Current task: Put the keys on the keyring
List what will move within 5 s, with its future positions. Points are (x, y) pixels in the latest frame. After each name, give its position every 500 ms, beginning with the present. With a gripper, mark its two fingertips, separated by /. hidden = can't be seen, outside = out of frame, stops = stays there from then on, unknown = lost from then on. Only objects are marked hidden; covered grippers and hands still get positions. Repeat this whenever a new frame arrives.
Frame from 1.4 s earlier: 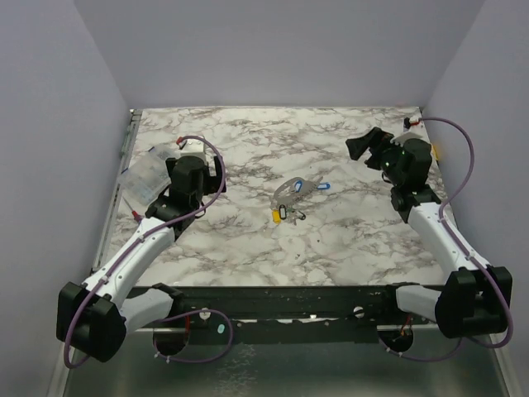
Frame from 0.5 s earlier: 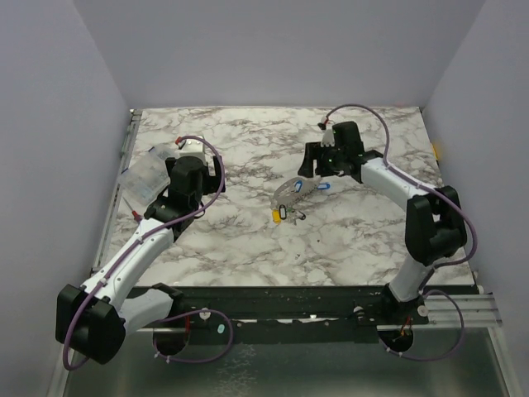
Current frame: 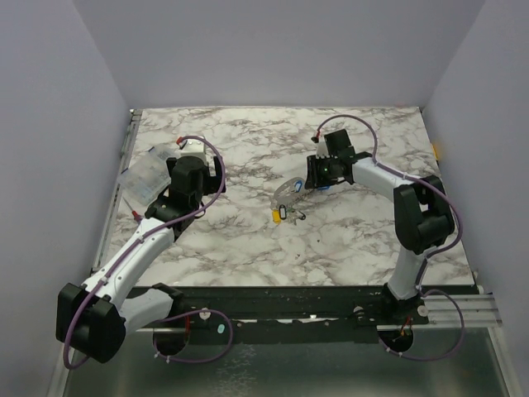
large metal keyring with tagged keys: (295, 196) (295, 196) (295, 195) (294, 195) (295, 191) (297, 183) (286, 187) (275, 192) (274, 198) (275, 202) (277, 204)
robot's left gripper: (190, 174)/(219, 173) (191, 174)/(220, 173) (191, 174)/(220, 174) (191, 174)/(220, 174) (191, 174)/(220, 174) (196, 173)/(225, 174) (230, 169)/(248, 179) (250, 182)/(260, 197) (265, 182)/(271, 196) (272, 186)/(275, 194) (278, 191)/(281, 198)
robot's right gripper: (305, 187)/(312, 186) (306, 192)/(311, 191) (306, 196)/(311, 195) (308, 195)/(308, 195) (309, 187)/(309, 187) (298, 165)/(298, 165) (289, 173)/(289, 173) (283, 182)/(283, 182) (282, 188)/(282, 188) (283, 191)/(283, 191) (282, 195)/(282, 195)

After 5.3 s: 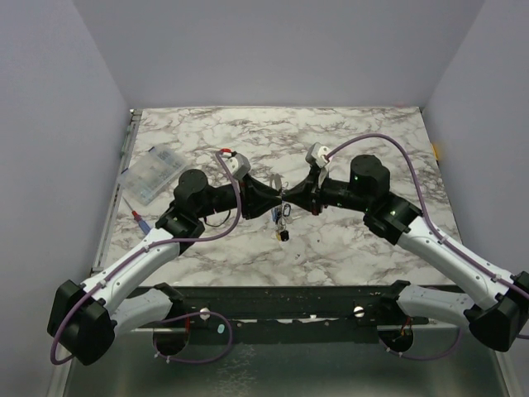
large metal keyring with tagged keys: (279, 204) (280, 204) (280, 205) (278, 208) (276, 210) (272, 213) (268, 216) (272, 207) stops
robot's left gripper: (278, 192)/(282, 199) (281, 195)/(281, 195) (282, 198)/(282, 198) (281, 201)/(281, 201) (281, 203)/(281, 203) (274, 206)/(274, 206) (272, 205)/(272, 205) (270, 197)/(270, 197) (269, 196)/(269, 196) (268, 194)/(268, 194) (267, 191)/(267, 191)
robot's right gripper: (283, 196)/(283, 196) (283, 194)/(283, 194) (282, 190)/(289, 179) (282, 194)/(290, 182) (282, 195)/(282, 194) (281, 197)/(285, 188) (286, 203)/(290, 191) (282, 231)/(281, 210) (277, 218)/(277, 203) (273, 211)/(272, 204) (270, 207)/(270, 204)

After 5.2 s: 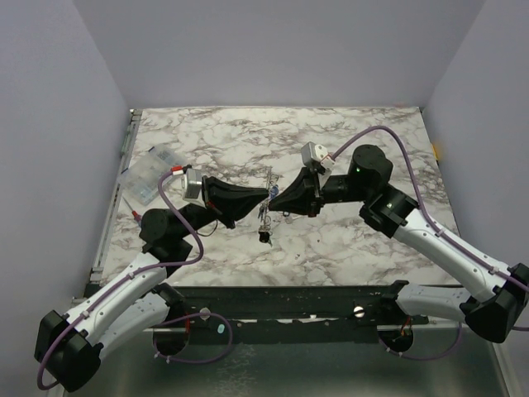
large metal keyring with tagged keys: (267, 204) (268, 199) (271, 204) (277, 213) (281, 221) (279, 221) (272, 211) (271, 203) (271, 199) (272, 197) (271, 193)
robot's left gripper: (267, 191)/(267, 191) (263, 182)/(263, 182) (258, 174)/(264, 182) (258, 181)/(264, 196) (264, 203)/(267, 222) (263, 209)/(263, 229) (260, 213)/(261, 231) (262, 198)/(264, 211) (263, 197)/(266, 208) (265, 194)/(268, 205) (270, 192)/(271, 198)
robot's right gripper: (269, 206)/(269, 206) (269, 203)/(269, 203) (271, 203)/(270, 203) (280, 216)/(280, 216) (291, 225)/(291, 224) (289, 226)/(289, 226) (279, 214)/(279, 213) (274, 203)/(274, 203) (274, 197)/(274, 197) stops

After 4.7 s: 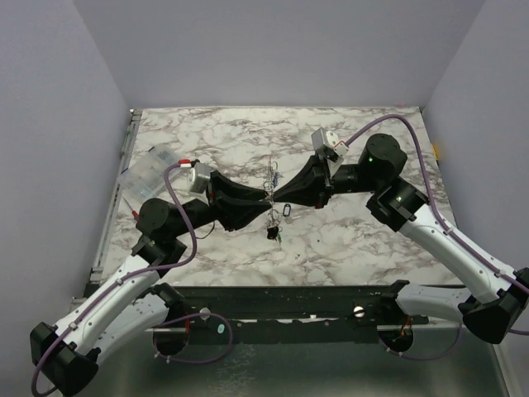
large metal keyring with tagged keys: (272, 197) (270, 191) (268, 184) (268, 184) (268, 185) (268, 186) (268, 187) (265, 189) (265, 192) (269, 197) (272, 195)
robot's left gripper: (267, 192)/(270, 202) (271, 195)/(271, 195) (267, 193)/(267, 193) (266, 193)/(266, 193) (261, 192)/(261, 192) (261, 194)/(261, 194) (261, 195)/(261, 195) (263, 198)/(263, 198) (266, 203)/(266, 203) (271, 213)/(271, 213) (259, 206)/(267, 232)
robot's right gripper: (273, 197)/(273, 197) (274, 195)/(274, 195) (275, 183)/(275, 183) (275, 184)/(275, 184) (278, 173)/(279, 173) (288, 184)/(300, 167) (275, 175)/(293, 163) (275, 172)/(281, 170) (269, 179)/(278, 177) (273, 184)/(273, 184) (278, 180)/(278, 180)

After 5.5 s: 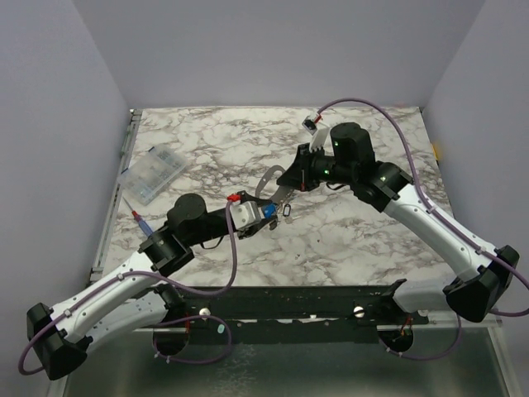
large metal keyring with tagged keys: (274, 192) (278, 191) (276, 191) (274, 192) (273, 195) (273, 201) stops
robot's left gripper: (273, 203)/(278, 216) (287, 198)/(287, 200) (287, 198)/(287, 198) (282, 199)/(282, 199) (278, 192)/(278, 192) (276, 194)/(276, 194) (272, 194)/(272, 194) (272, 195)/(272, 195) (272, 195)/(272, 195) (272, 194)/(272, 194) (273, 200)/(273, 200)
robot's right gripper: (278, 181)/(278, 181) (280, 181)/(280, 181) (283, 180)/(283, 180) (281, 180)/(281, 180) (276, 182)/(291, 173) (300, 175)/(312, 163) (280, 202)/(285, 191) (275, 204)/(278, 193) (272, 200)/(274, 194) (274, 195)/(274, 195) (281, 198)/(281, 198)

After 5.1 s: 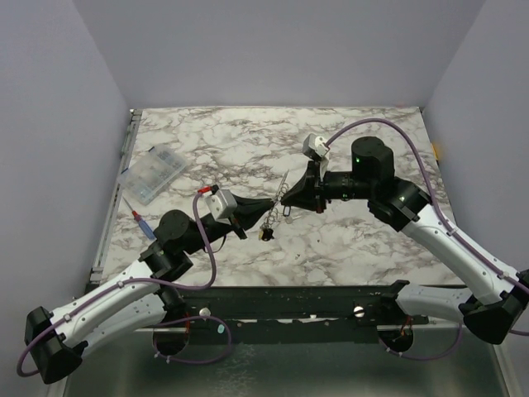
large metal keyring with tagged keys: (275, 204) (275, 212) (278, 216) (287, 236) (297, 262) (297, 262) (297, 262) (297, 262) (297, 260) (299, 251) (300, 251)
robot's left gripper: (272, 200)/(272, 200) (275, 213)/(275, 213) (272, 223)/(274, 237) (269, 217)/(271, 226) (274, 218)/(279, 227) (278, 229)/(284, 233) (292, 252)/(298, 263) (291, 256)/(296, 266) (282, 261)/(287, 270) (277, 261)/(282, 268) (278, 253)/(283, 258)
robot's right gripper: (282, 199)/(282, 199) (283, 201)/(283, 201) (283, 201)/(283, 201) (284, 205)/(284, 205) (297, 201)/(316, 196) (307, 231)/(330, 236) (308, 240)/(329, 245) (309, 246)/(323, 249) (313, 251)/(313, 251) (312, 228)/(312, 228) (314, 224)/(331, 224)

